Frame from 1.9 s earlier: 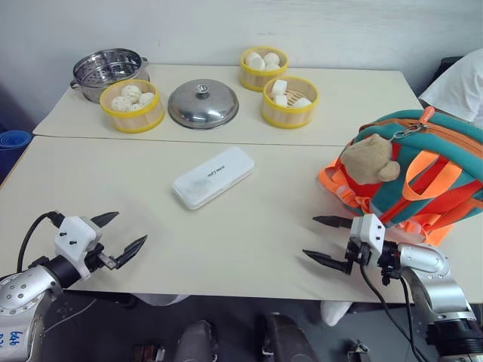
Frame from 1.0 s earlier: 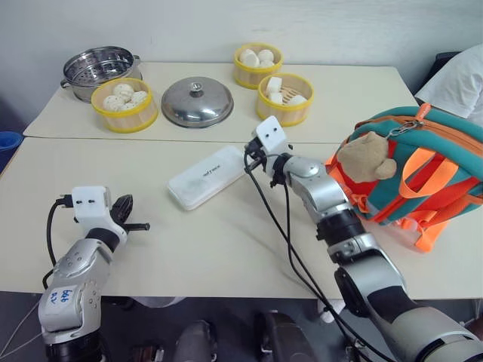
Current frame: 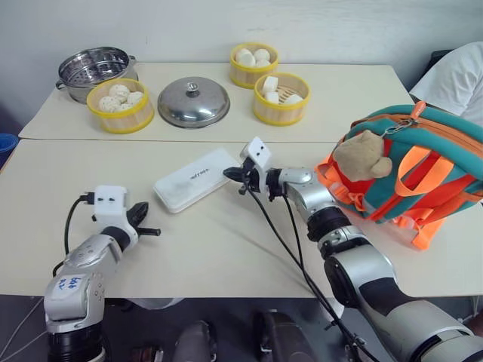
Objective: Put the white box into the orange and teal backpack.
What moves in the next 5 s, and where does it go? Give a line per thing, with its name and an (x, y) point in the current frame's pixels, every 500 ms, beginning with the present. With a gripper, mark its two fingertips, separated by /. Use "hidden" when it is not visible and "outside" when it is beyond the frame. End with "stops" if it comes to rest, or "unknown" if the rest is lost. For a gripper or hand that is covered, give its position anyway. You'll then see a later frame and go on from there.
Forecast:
white rectangular box: (196, 180) (194, 184) (192, 188) (197, 190) (196, 189) (195, 188) (201, 208) (229, 240) (240, 244) (244, 245) (244, 245)
left gripper: (145, 202)/(148, 204) (146, 203)/(149, 205) (147, 205)/(150, 207) (157, 210)/(160, 213) (157, 209)/(160, 211) (156, 207)/(159, 209) (153, 210)/(155, 213) (183, 223)/(184, 227) (185, 237)/(184, 239) (200, 226)/(190, 238) (225, 227)/(214, 240)
right gripper: (223, 173)/(224, 170) (228, 177)/(229, 175) (234, 181)/(235, 179) (239, 191)/(240, 189) (233, 173)/(235, 171) (230, 159)/(232, 157) (245, 200)/(246, 197) (280, 247)/(281, 244) (303, 254)/(303, 251) (308, 255)/(309, 253) (293, 244)/(294, 241)

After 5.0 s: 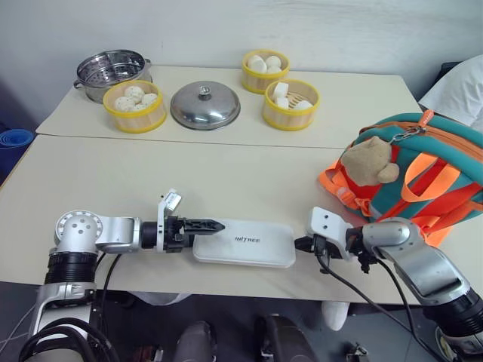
white rectangular box: (244, 245) (247, 247) (245, 238) (235, 235) (212, 234) (174, 199) (157, 171) (193, 166) (277, 166) hidden hidden
orange and teal backpack: (421, 172) (421, 172) (421, 172) (421, 172) (405, 167) (355, 171) (331, 187) (332, 186) (333, 188) (326, 187) (327, 188)
tan plush bear zipper charm: (372, 162) (372, 162) (372, 162) (372, 162) (347, 147) (291, 152) (282, 189) (286, 197) (283, 201) (280, 201) (276, 197)
left gripper: (225, 227)/(214, 240) (232, 241)/(224, 249) (227, 242)/(223, 241) (217, 241)/(214, 237) (195, 240)/(192, 237) (161, 207)/(159, 206) (144, 182)/(142, 183) (177, 176)/(174, 173) (258, 174)/(255, 169) (276, 175)/(287, 151) (251, 187)/(250, 157)
right gripper: (293, 244)/(294, 241) (297, 253)/(297, 248) (360, 261)/(386, 245) (376, 231)/(409, 214) (332, 196)/(363, 187) (281, 201)/(310, 190) (312, 238)/(328, 218) (312, 234)/(328, 215) (309, 235)/(325, 217) (303, 235)/(320, 217) (299, 231)/(316, 215)

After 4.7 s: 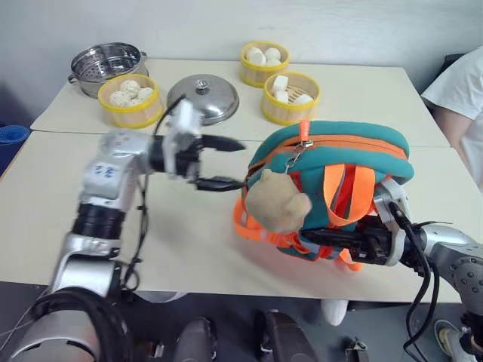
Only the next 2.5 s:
tan plush bear zipper charm: (276, 201) (276, 194) (276, 186) (250, 183) (236, 200) (229, 206)
left gripper: (244, 184)/(246, 147) (255, 190)/(253, 163) (265, 195)/(260, 179) (235, 194)/(231, 176) (219, 215)/(214, 193) (196, 238)/(190, 208)
right gripper: (300, 233)/(317, 216) (298, 230)/(316, 214) (297, 228)/(315, 212) (298, 235)/(316, 218) (302, 246)/(321, 225) (311, 254)/(330, 232)

